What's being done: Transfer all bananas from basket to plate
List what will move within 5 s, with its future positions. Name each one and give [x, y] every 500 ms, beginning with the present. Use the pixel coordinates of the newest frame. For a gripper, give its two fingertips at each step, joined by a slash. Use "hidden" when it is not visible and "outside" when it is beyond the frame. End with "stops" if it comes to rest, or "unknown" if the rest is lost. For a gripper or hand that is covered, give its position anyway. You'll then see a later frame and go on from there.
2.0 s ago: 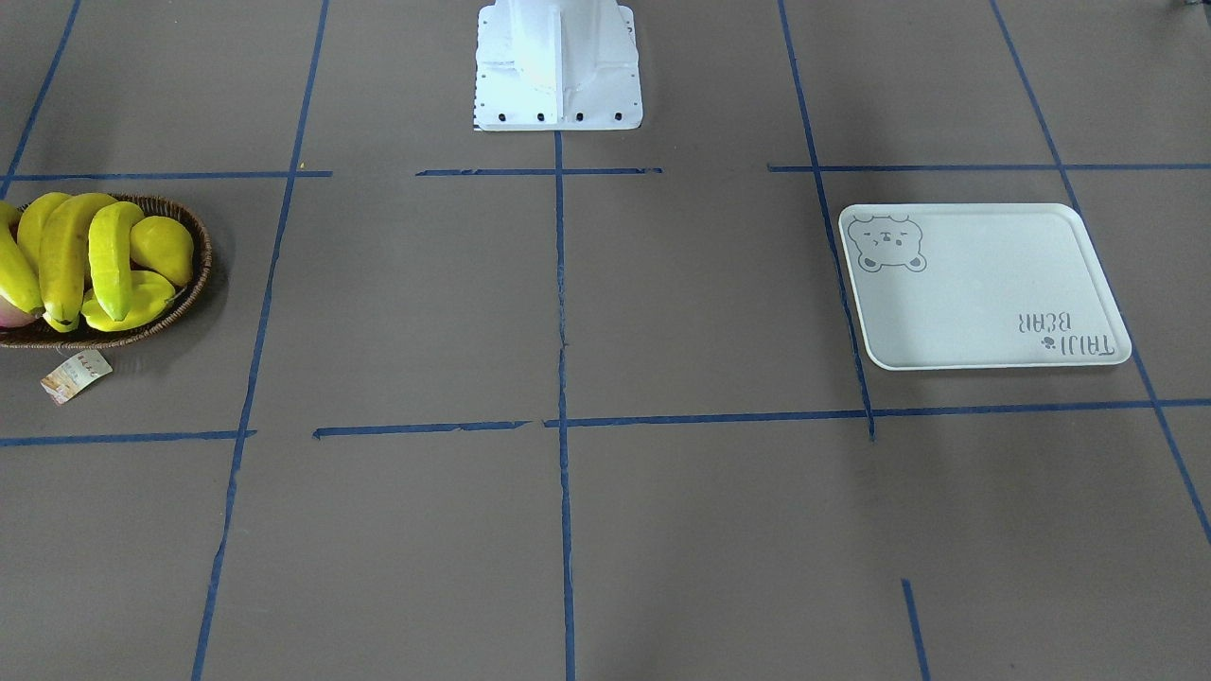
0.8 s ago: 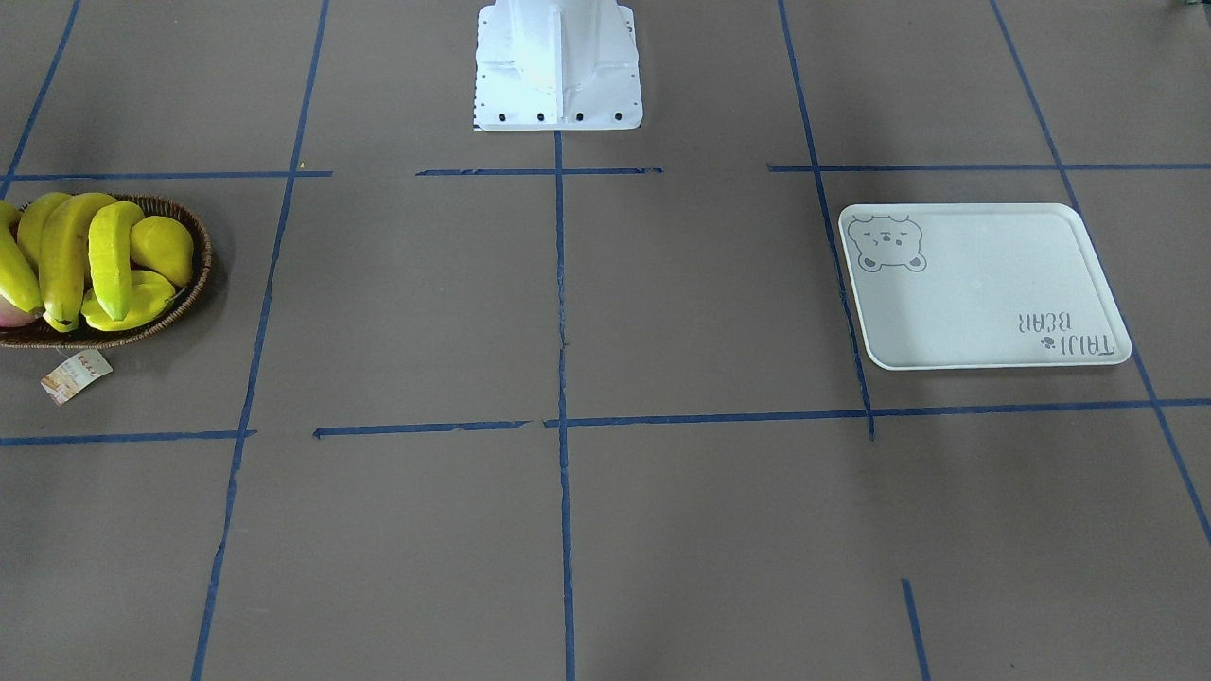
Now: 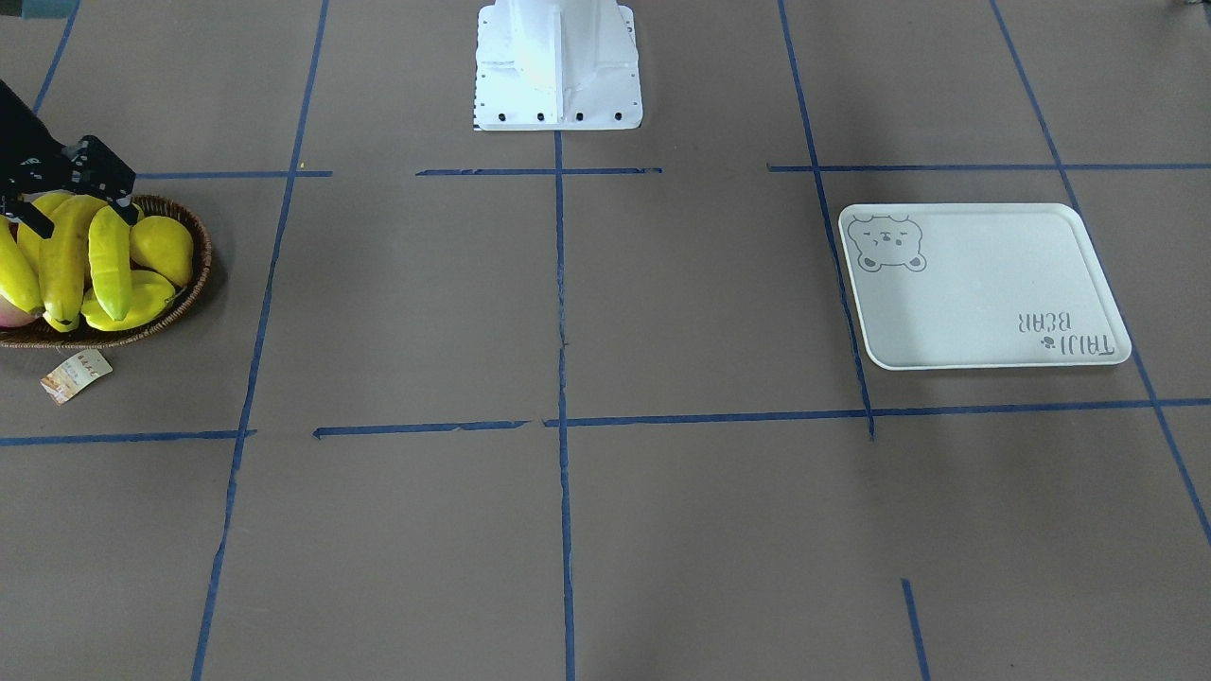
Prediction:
slender yellow banana: [110, 257] [110, 257] [110, 257] [111, 255] [115, 242] [120, 229] [143, 235] [176, 250] [288, 261] [401, 273] [500, 280]
robot's left gripper: outside outside outside outside outside outside outside outside [1185, 304]/[1116, 276] [1002, 311]/[943, 290] [855, 294]/[796, 275]
robot's right gripper: [147, 222]/[71, 234] [150, 224]/[80, 233] [153, 230]/[89, 237] [147, 236]/[107, 241] [144, 237]/[114, 240] [148, 210]/[119, 216] [174, 208]/[146, 218] [229, 234]/[201, 244] [348, 247]/[321, 257] [467, 251]/[440, 262] [526, 255]/[502, 268]

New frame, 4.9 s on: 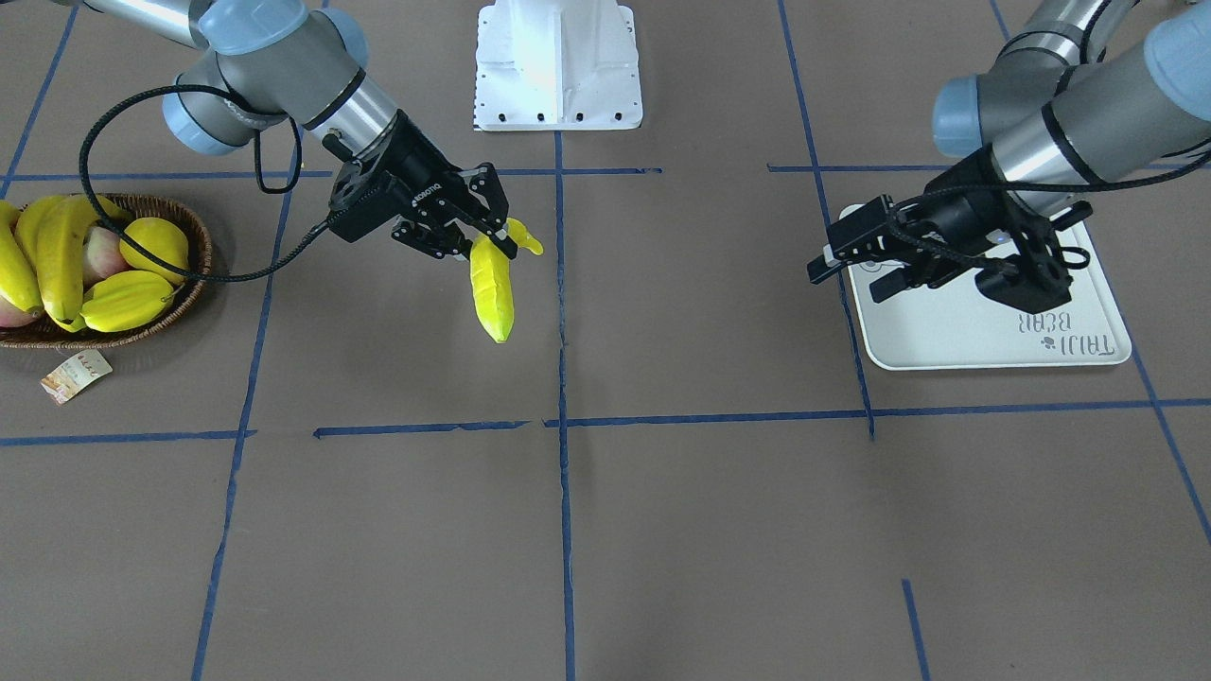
slender yellow banana: [494, 282] [525, 269] [555, 256] [579, 247] [592, 240] [594, 240] [593, 240] [596, 243] [600, 247] [623, 260] [685, 296]
robot's left gripper: [875, 296]/[818, 277] [766, 288]/[705, 264] [679, 280]/[618, 256] [628, 269]/[568, 249] [612, 262]/[557, 245] [597, 262]/[562, 252] [591, 261]/[567, 254] [588, 257]/[566, 250] [592, 258]/[569, 251] [619, 283]/[598, 278] [747, 331]/[729, 333]
robot's right gripper: [517, 255]/[493, 268] [565, 241]/[542, 256] [593, 224]/[570, 240] [607, 215]/[584, 231] [614, 212]/[591, 228] [614, 212]/[591, 228] [614, 213]/[591, 229] [621, 204]/[582, 231] [625, 193]/[569, 232] [623, 194]/[568, 232] [604, 211]/[546, 241]

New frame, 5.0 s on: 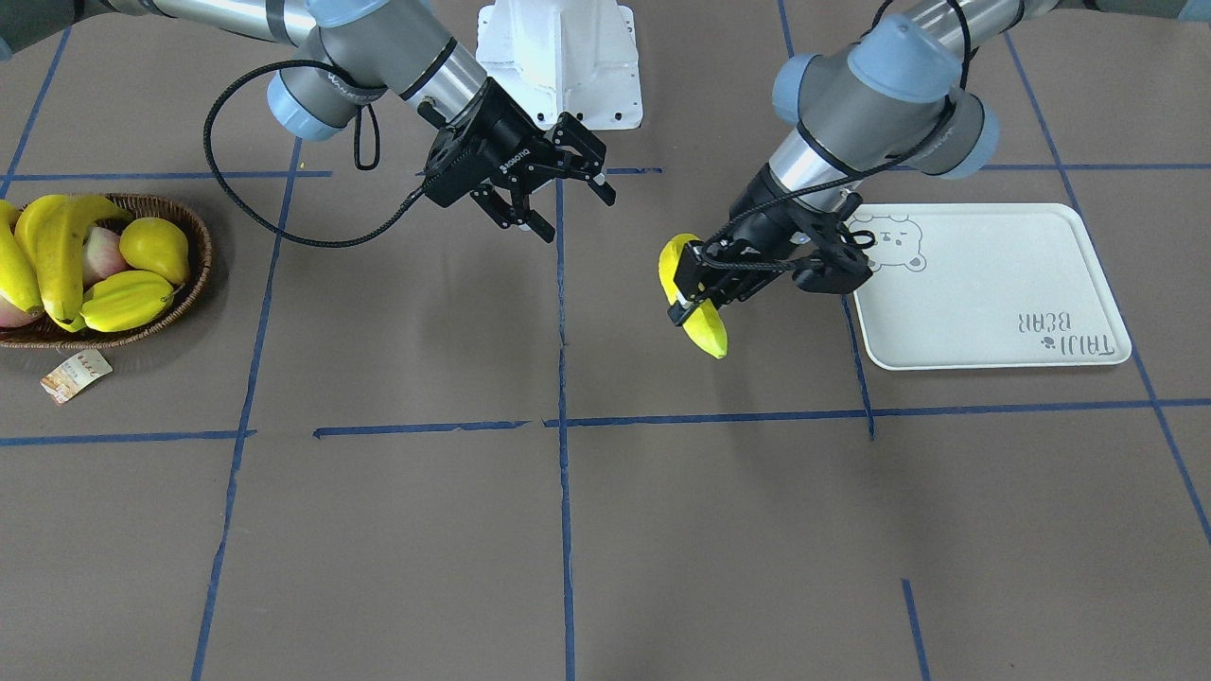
slender yellow banana: [691, 299] [876, 280] [980, 279] [1030, 290] [1076, 300] [1069, 294] stops
robot's left gripper: [761, 332]/[742, 335] [887, 309]/[870, 319] [1030, 289]/[1012, 300] [1090, 304]/[1074, 317] [1096, 320]/[1082, 331] [1099, 296]/[1073, 311] [1103, 296]/[1062, 308] [1075, 300]/[1030, 300] [1059, 302]/[1012, 299] stops
robot's right gripper: [601, 213]/[542, 242] [539, 226]/[470, 237] [489, 233]/[417, 240] [489, 231]/[418, 239] [493, 223]/[421, 231] [493, 218]/[420, 227] [436, 223]/[361, 228] [301, 203]/[219, 208] [198, 181]/[112, 189] [88, 178]/outside [1, 185]/outside

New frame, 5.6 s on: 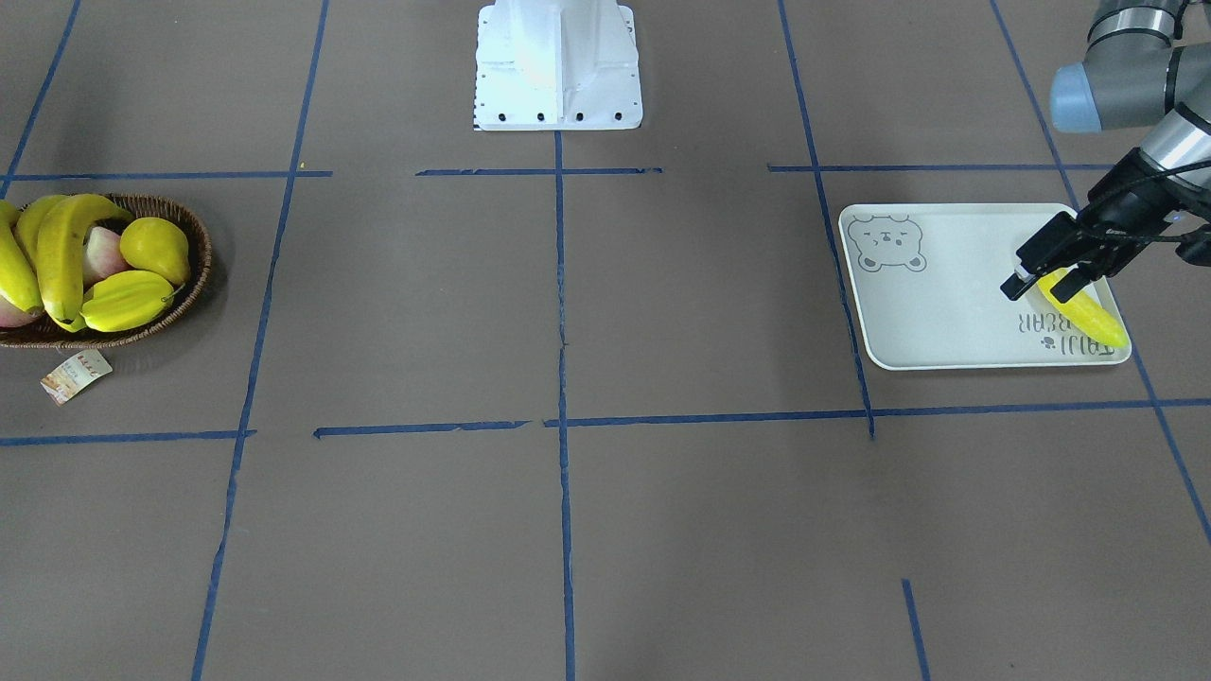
thick yellow banana: [11, 265] [11, 265] [11, 265] [11, 265] [12, 264] [13, 263] [15, 265] [35, 263] [55, 261] [77, 259] [198, 251]
robot's left gripper: [1055, 299]/[1008, 297] [1054, 299]/[1007, 296] [1054, 299]/[1007, 296] [1054, 299]/[1007, 296] [1054, 300]/[1008, 298] [1054, 300]/[1007, 298] [1048, 300]/[1001, 297] [1046, 299]/[999, 296] [1039, 299]/[992, 295] [978, 308]/[929, 298] [860, 297]/[814, 286]
robot's right gripper: outside [7, 205]/outside [23, 205]/outside [21, 213]/outside [15, 221]/outside [15, 221]/outside outside outside [10, 200]/outside [115, 214]/[80, 226] [264, 204]/[231, 215]

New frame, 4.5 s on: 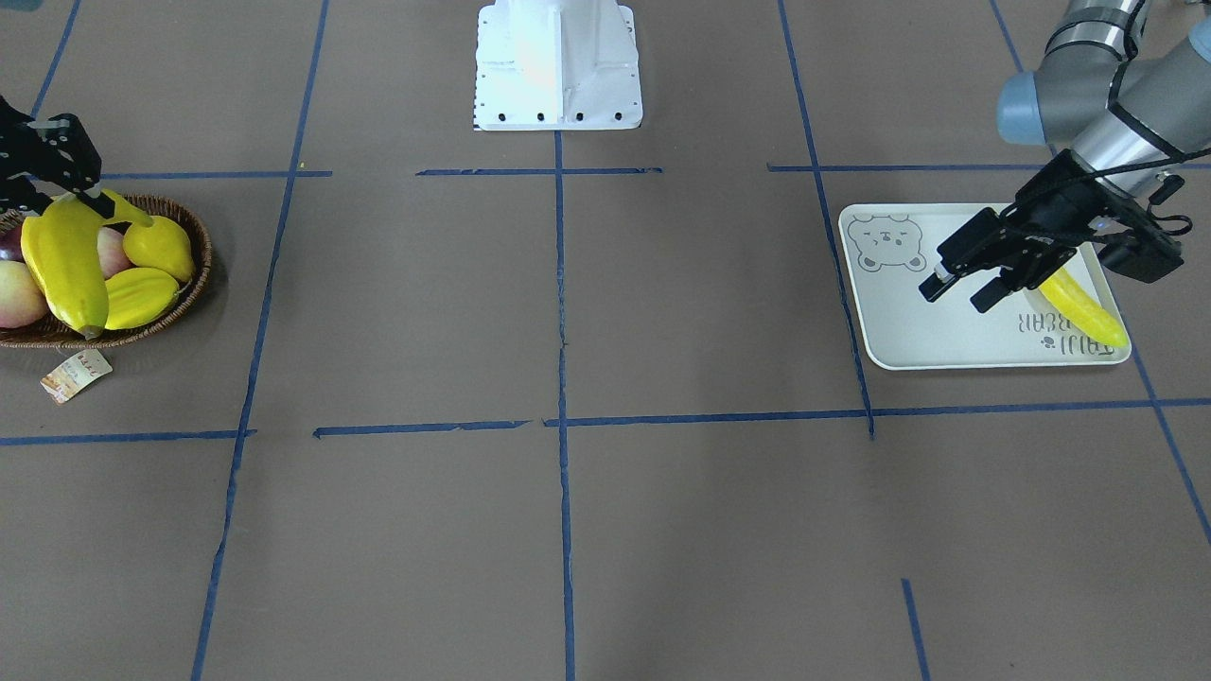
thick yellow banana: [74, 259] [194, 251] [315, 243] [406, 235] [464, 227] [521, 220] [558, 215] [564, 214] stops
robot's left gripper: [980, 308]/[931, 298] [862, 298]/[817, 286] [772, 283]/[724, 269] [708, 277]/[657, 262] [674, 268]/[621, 250] [640, 257]/[588, 243] [604, 248]/[551, 235] [585, 245]/[539, 234] [574, 246]/[542, 238] stops
robot's right gripper: [112, 214]/[76, 226] [261, 204]/[228, 215] [358, 199]/[325, 210] [454, 193]/[422, 205] [522, 186]/[494, 200] [561, 181]/[533, 196] [578, 180]/[549, 194] stops

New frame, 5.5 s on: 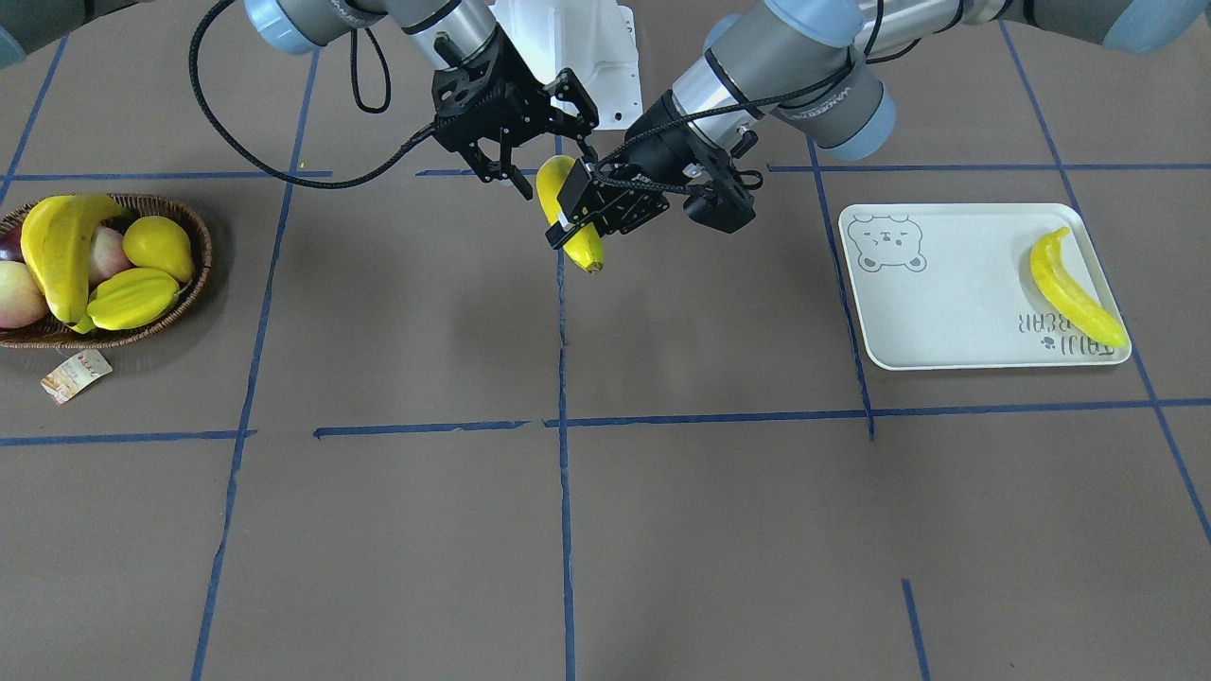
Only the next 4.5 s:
thick yellow banana: [570, 214] [605, 246] [676, 264] [772, 273] [867, 282] [944, 275] [995, 273] [1012, 286] [1030, 298] [1043, 306]
robot's left gripper: [573, 249]/[551, 244] [594, 266]/[573, 264] [680, 319]/[660, 325] [773, 325]/[754, 339] [870, 321]/[849, 336] [987, 305]/[967, 319] [1033, 307]/[1019, 324] [1062, 323]/[1052, 339] [1081, 329]/[1069, 347] [1107, 308]/[1085, 345]
robot's right gripper: [597, 161]/[532, 194] [591, 165]/[525, 198] [562, 159]/[492, 185] [494, 190]/[417, 204] [404, 209]/[322, 223] [363, 213]/[280, 229] stops

